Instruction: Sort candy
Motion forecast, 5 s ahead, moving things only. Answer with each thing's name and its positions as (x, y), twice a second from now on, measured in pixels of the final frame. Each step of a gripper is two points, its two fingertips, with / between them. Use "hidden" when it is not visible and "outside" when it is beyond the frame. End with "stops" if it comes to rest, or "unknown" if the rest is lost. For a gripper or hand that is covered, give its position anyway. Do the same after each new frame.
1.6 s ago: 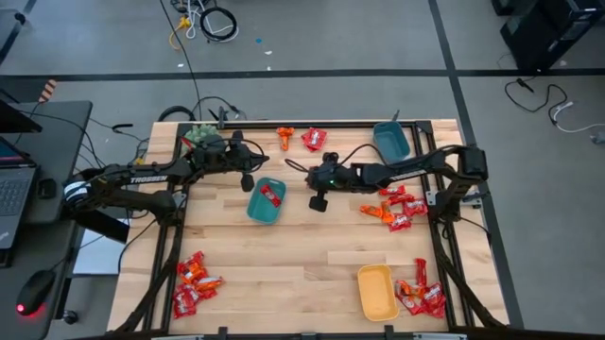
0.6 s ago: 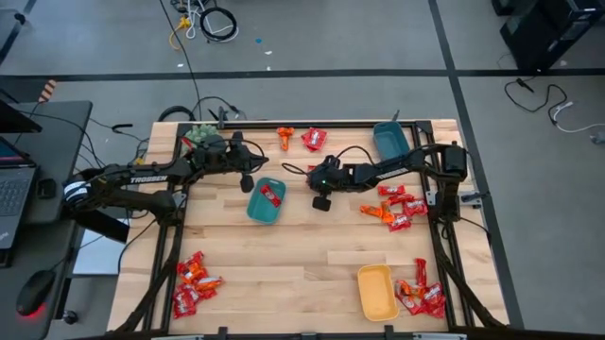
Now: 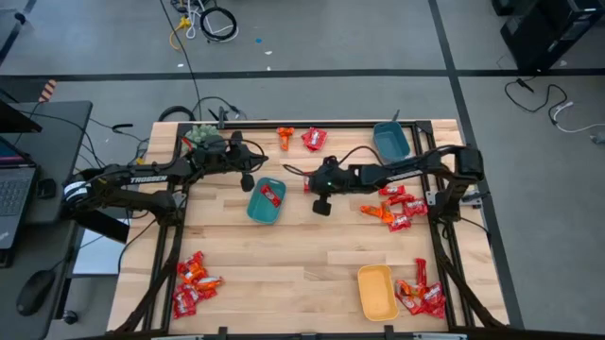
red candy bar: (309, 180) (311, 179) (313, 177) (315, 178) (317, 179) (317, 179) (317, 179) hidden hidden hidden (268, 193)
robot's left gripper: (268, 158)/(268, 158) (268, 157)/(268, 157) (268, 157)/(268, 157) (268, 158)/(268, 158) (267, 157)/(267, 157) (267, 155)/(267, 155) (266, 157)/(266, 157) (266, 158)/(266, 158) (266, 158)/(266, 158) (264, 154)/(264, 154) (255, 145)/(255, 145)
robot's right gripper: (309, 188)/(309, 188) (307, 182)/(311, 178) (302, 181)/(316, 175) (304, 178)/(313, 172) (303, 176)/(304, 174) (300, 179)/(302, 176) (304, 183)/(313, 173) (306, 179)/(306, 178) (303, 182)/(303, 182) (284, 183)/(284, 183) (261, 193)/(261, 193)

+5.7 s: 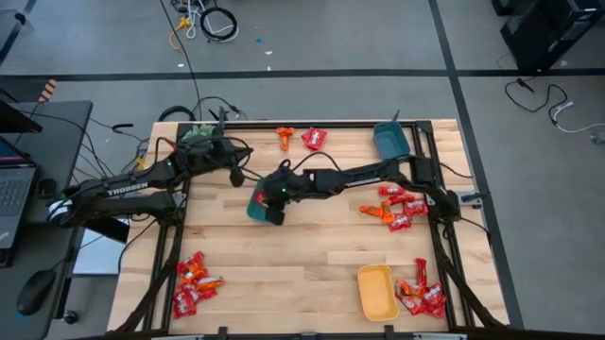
red candy bar: (391, 191) (391, 191) (391, 191) hidden (387, 190) (363, 184) (339, 179) (312, 178) (272, 193) (265, 203) (266, 209)
robot's right gripper: (262, 202)/(264, 195) (305, 196)/(305, 196) (371, 203)/(371, 201) (392, 203)/(397, 190) (387, 199)/(390, 186) (392, 197)/(393, 189) (371, 186)/(372, 184) (301, 182)/(301, 179) (263, 195)/(263, 193) (265, 208)/(265, 206) (267, 215)/(269, 204)

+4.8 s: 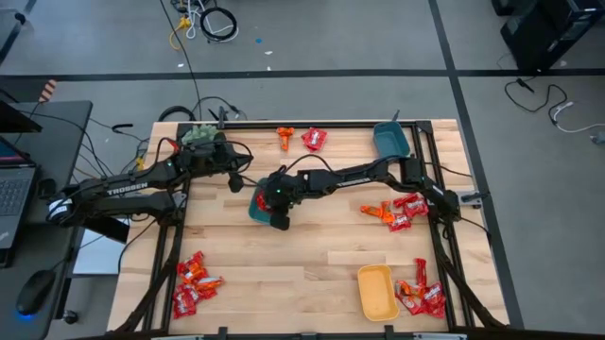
red candy bar: (406, 199) (406, 199) (406, 199) (406, 199) (406, 199) (406, 199) hidden (406, 199) (398, 193) stops
robot's right gripper: (268, 212)/(268, 207) (263, 210)/(264, 198) (263, 206)/(263, 206) (267, 198)/(268, 193) (335, 202)/(337, 194) (389, 210)/(392, 201) (404, 210)/(406, 199) (406, 211)/(408, 200) (395, 198)/(395, 198) (384, 193)/(385, 191) (391, 203)/(393, 191)

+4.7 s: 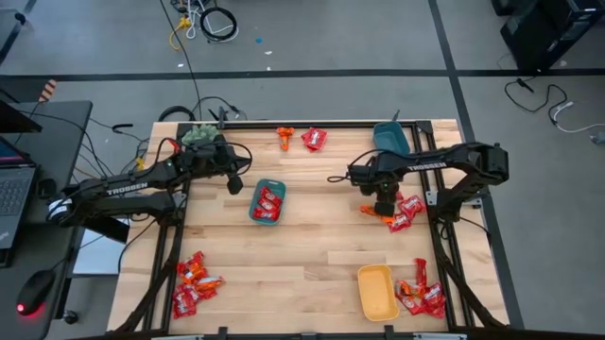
red candy bar: (394, 191) (394, 191) (369, 190) (327, 188) (285, 186) (271, 194) stops
robot's left gripper: (252, 160)/(252, 161) (252, 160)/(252, 160) (252, 160)/(252, 160) (252, 159)/(252, 159) (253, 157)/(253, 157) (253, 156)/(253, 157) (253, 157)/(253, 157) (254, 164)/(254, 164) (255, 181)/(255, 181) (242, 210)/(242, 210) (224, 237)/(224, 237)
robot's right gripper: (388, 200)/(389, 193) (391, 198)/(393, 188) (383, 191)/(383, 189) (315, 179)/(315, 178) (282, 190)/(282, 188) (267, 199)/(268, 197) (268, 205)/(270, 199) (283, 196)/(284, 190) (304, 198)/(304, 198) (311, 198)/(311, 198) (310, 200)/(310, 200)

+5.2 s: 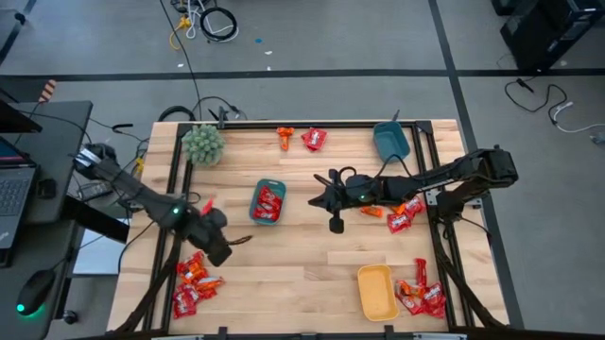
red candy bar: (191, 262) (191, 262) (191, 262) (208, 248) (222, 237) (222, 237) hidden hidden hidden hidden (273, 196)
robot's left gripper: (216, 247)/(216, 247) (194, 259)/(194, 259) (200, 257)/(200, 257) (229, 236)/(229, 236) (235, 235)/(235, 236) (223, 231)/(228, 240) (216, 234)/(222, 243) (228, 227)/(229, 228) (265, 211)/(266, 212) (270, 195)/(271, 197) (262, 197)/(266, 202)

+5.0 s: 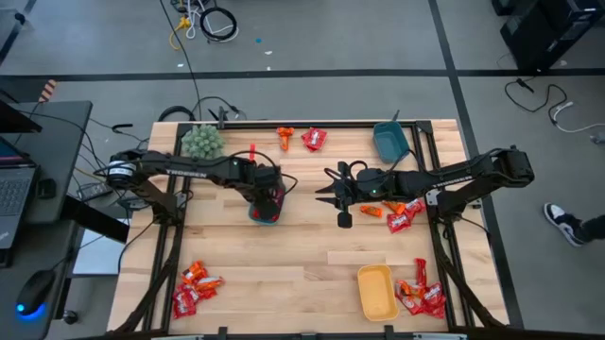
orange candy packet: (193, 272) (193, 272) hidden hidden hidden (191, 269) hidden hidden hidden (189, 259) (189, 259)
orange wrapped candy: (209, 282) (209, 282) hidden hidden hidden (210, 273) (210, 260) (210, 250) stops
robot's left gripper: (262, 197)/(266, 202) (266, 214)/(266, 214) (244, 254)/(244, 254) (221, 293)/(221, 293) (214, 286)/(214, 286) (223, 272)/(223, 272) (207, 286)/(207, 293) (203, 278)/(202, 285) (214, 267)/(214, 267) (257, 225)/(257, 225) (271, 211)/(271, 211)
robot's right gripper: (317, 199)/(317, 194) (313, 199)/(313, 197) (301, 208)/(301, 208) (301, 209)/(301, 209) (301, 209)/(301, 209) (301, 209)/(301, 209) (301, 210)/(301, 208) (301, 211)/(301, 207) (301, 211)/(301, 208) (303, 216)/(303, 213) (309, 215)/(309, 212)

